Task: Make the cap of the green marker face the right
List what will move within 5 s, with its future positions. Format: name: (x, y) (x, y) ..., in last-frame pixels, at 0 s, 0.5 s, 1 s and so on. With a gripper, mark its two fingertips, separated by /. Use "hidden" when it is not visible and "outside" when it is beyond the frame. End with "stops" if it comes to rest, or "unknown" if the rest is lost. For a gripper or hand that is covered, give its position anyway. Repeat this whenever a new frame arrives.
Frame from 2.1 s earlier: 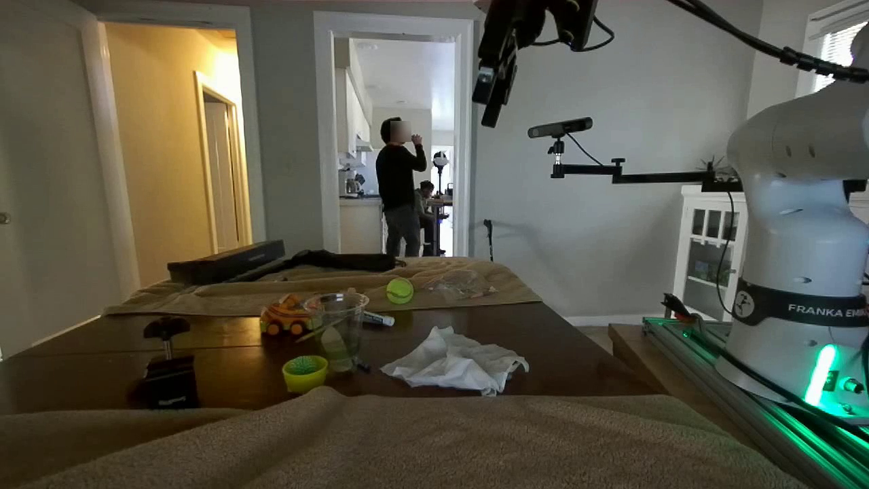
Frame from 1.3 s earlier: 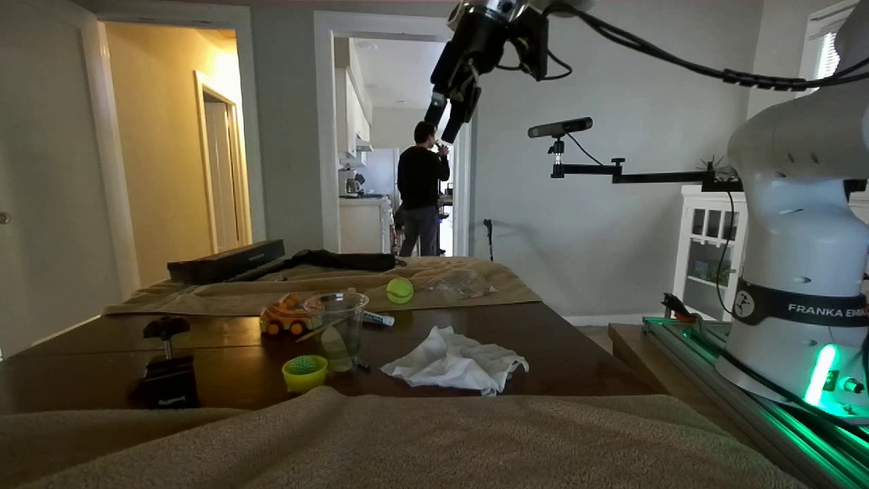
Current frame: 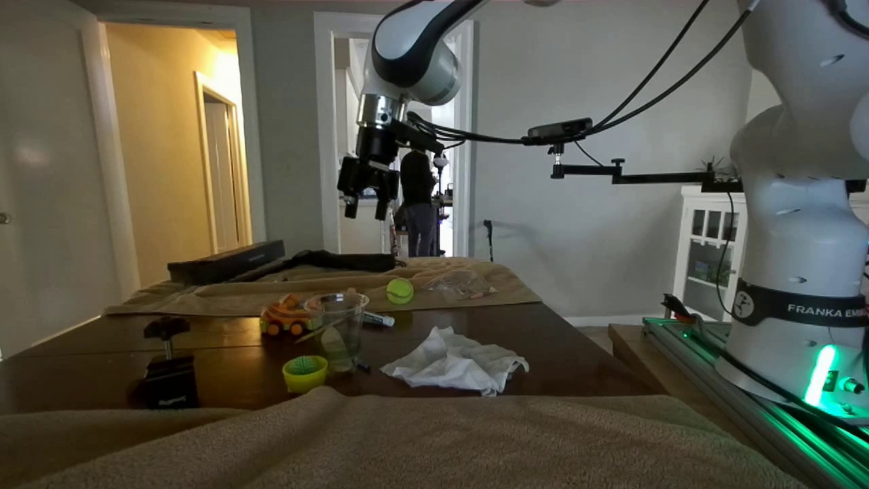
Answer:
gripper: (380, 219)/(352, 218) (384, 226)/(353, 225) (393, 230)/(356, 228) (400, 238)/(364, 238) (407, 249)/(382, 255) (401, 258)/(379, 267) (402, 260)/(380, 269) (408, 280)/(386, 291) (393, 293)/(371, 305) (385, 301)/(368, 310) (382, 304)/(368, 312)

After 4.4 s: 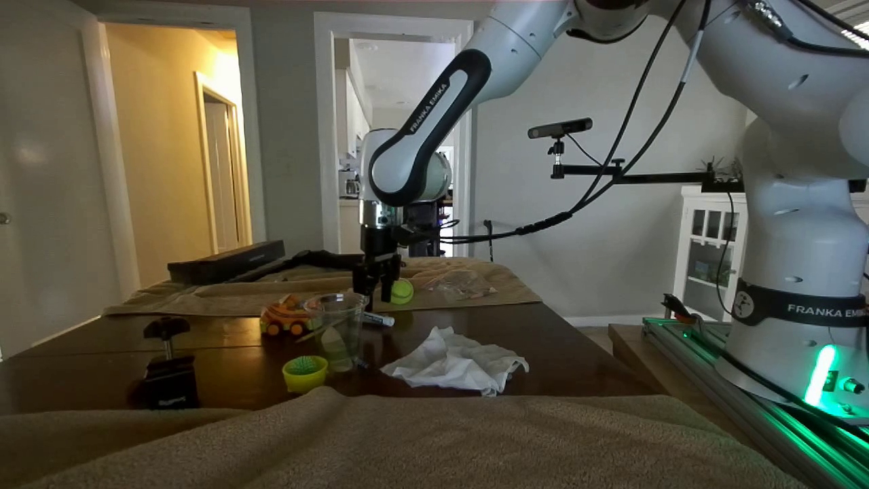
green marker: (371, 316) (371, 316) (372, 316) (374, 316) (384, 312) (400, 302) (406, 299) (397, 301) (388, 315) (393, 315) (396, 315)
gripper: (386, 300)/(368, 310) (382, 303)/(368, 312) (382, 310)/(371, 317) (378, 317)/(373, 320) (390, 318)/(384, 320) (407, 305)/(399, 305) (412, 304)/(404, 304) (397, 305)/(389, 303) (392, 320)/(383, 317) (398, 318)/(391, 315) (399, 319)/(394, 315)

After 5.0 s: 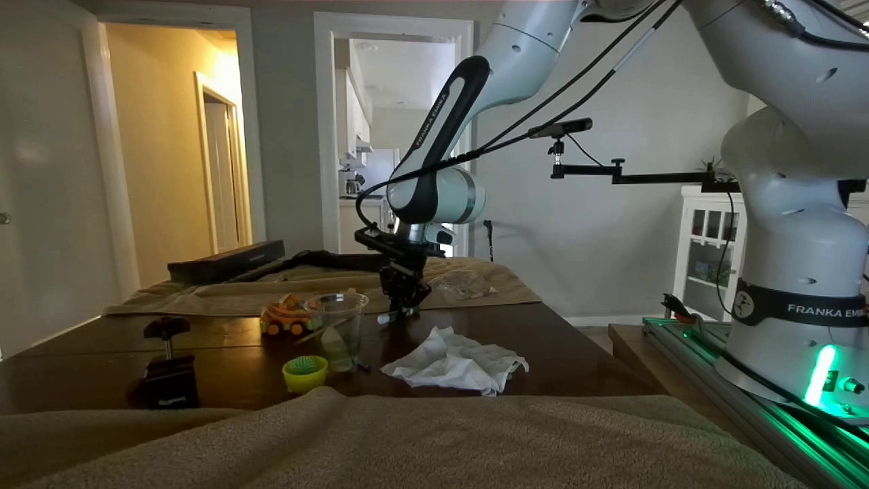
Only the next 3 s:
gripper: (399, 319)/(394, 315) (394, 323)/(389, 320) (393, 327)/(388, 323) (412, 324)/(391, 312) (441, 290)/(403, 276) (466, 259)/(418, 252) (475, 261)/(427, 256)

